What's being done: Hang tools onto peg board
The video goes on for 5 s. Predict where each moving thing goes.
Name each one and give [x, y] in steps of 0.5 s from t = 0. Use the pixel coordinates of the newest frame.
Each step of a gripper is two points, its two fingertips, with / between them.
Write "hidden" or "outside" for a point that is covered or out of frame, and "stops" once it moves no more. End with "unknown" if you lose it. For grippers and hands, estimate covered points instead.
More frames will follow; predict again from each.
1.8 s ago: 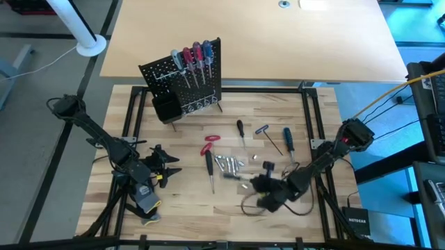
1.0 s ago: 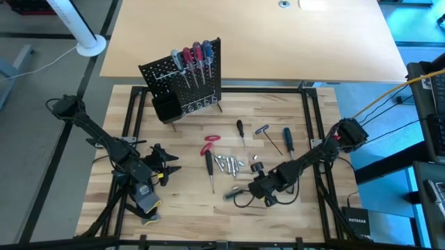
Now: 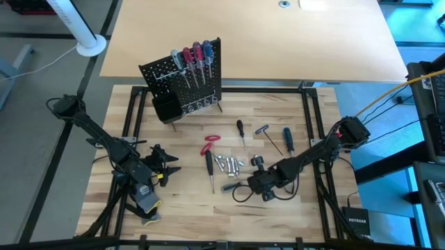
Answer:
gray-handled screwdriver: [238, 185] [237, 183] [237, 181] [237, 176] [241, 176] [245, 182] [240, 180] [236, 179] [235, 171] [233, 159] [218, 128]
small metal socket: hidden hidden hidden hidden hidden [227, 179] [222, 180] [217, 180] stops
robot's right gripper: [253, 180]/[252, 179] [252, 180]/[252, 179] [252, 177]/[252, 177] [250, 172]/[251, 172] [251, 174]/[251, 173] [265, 177]/[265, 177] [253, 176]/[253, 175] [248, 174]/[248, 173] [247, 171]/[247, 170] [240, 161]/[240, 161] [220, 133]/[220, 133]

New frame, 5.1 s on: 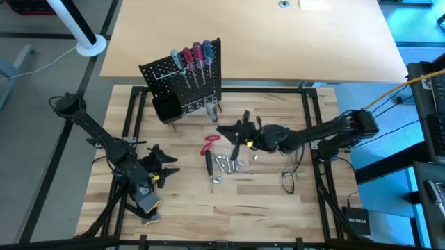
gray-handled screwdriver: [215, 120] [183, 99] [178, 83] [174, 71] [174, 70] [174, 72] stops
robot's left gripper: [178, 160]/[180, 169] [177, 160]/[179, 168] [178, 155]/[180, 164] [179, 151]/[181, 160] stops
robot's right gripper: [216, 128]/[217, 127] [186, 108]/[187, 107] [174, 88]/[174, 88] [177, 80]/[177, 80] [175, 84]/[175, 84] [177, 82]/[177, 82] [176, 83]/[178, 82] [175, 87]/[181, 80] [183, 122]/[185, 112] [212, 168]/[212, 158] [216, 183]/[216, 174]

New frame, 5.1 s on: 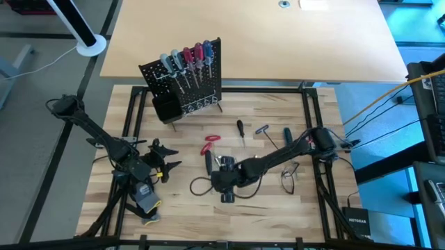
robot's right gripper: [218, 185]/[219, 176] [219, 186]/[220, 177] [221, 183]/[221, 176] [220, 179]/[220, 175] [220, 173]/[220, 173] [219, 173]/[220, 172] [219, 185]/[219, 178] [216, 186]/[217, 178] [217, 187]/[218, 180] [220, 185]/[220, 177] [205, 170]/[209, 163]

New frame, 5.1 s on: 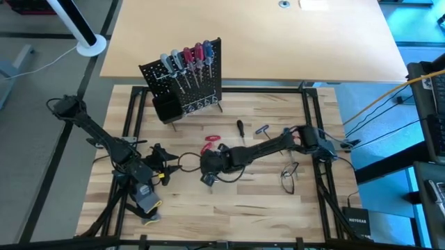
large black-handled screwdriver: [208, 172] [208, 173] [208, 173] [208, 172] [207, 172] [206, 170] [205, 166] [204, 162] [203, 160] [185, 162] [178, 156]
robot's left gripper: [179, 158]/[182, 166] [179, 158]/[182, 166] [179, 158]/[182, 166] [179, 158]/[182, 166] [179, 158]/[182, 166] [179, 158]/[182, 166] [179, 159]/[181, 167] [180, 163]/[181, 173] [178, 161]/[179, 171] [182, 159]/[183, 169] [183, 149]/[184, 161]
robot's right gripper: [206, 169]/[210, 163] [205, 170]/[209, 163] [204, 169]/[210, 161] [204, 168]/[208, 163] [205, 168]/[207, 163] [200, 167]/[203, 162] [201, 165]/[203, 160] [200, 161]/[203, 155] [198, 158]/[200, 152] [179, 162]/[180, 155] [171, 163]/[169, 154]

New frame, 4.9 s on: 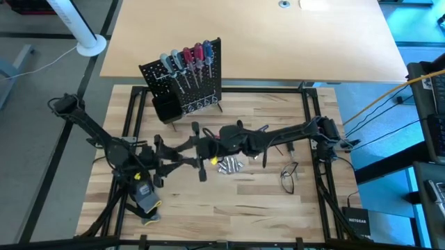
large black-handled screwdriver: [179, 157] [176, 154] [175, 150] [175, 148] [175, 148] [175, 147] [175, 147] [175, 147] [175, 147] [174, 144] [174, 137]
robot's left gripper: [183, 151]/[183, 162] [185, 153]/[184, 165] [186, 143]/[187, 153] [187, 150]/[187, 150] [186, 149]/[186, 150] [182, 146]/[182, 146] [181, 147]/[181, 148] [180, 146]/[180, 147] [181, 147]/[181, 148] [181, 147]/[181, 149] [175, 136]/[177, 145]
robot's right gripper: [171, 161]/[170, 153] [169, 157]/[168, 149] [166, 149]/[166, 141] [166, 148]/[166, 140] [166, 149]/[166, 137] [189, 148]/[189, 135] [178, 155]/[178, 144] [173, 156]/[173, 145] [174, 153]/[174, 148] [174, 149]/[174, 149] [174, 144]/[175, 143]

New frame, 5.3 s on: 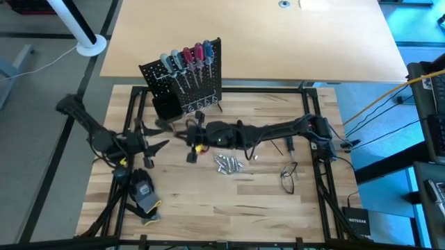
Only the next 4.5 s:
large black-handled screwdriver: [174, 133] [179, 96] [165, 87] [166, 81] [167, 82] [166, 80] [166, 77] [166, 78] [164, 72] [165, 74]
robot's right gripper: [174, 132]/[174, 132] [171, 102]/[171, 102] [162, 96]/[163, 95] [165, 90]/[165, 90] [164, 89]/[165, 89] [166, 89]/[167, 88] [169, 86]/[169, 85] [169, 88]/[171, 85] [169, 93]/[173, 87] [172, 92]/[177, 86]

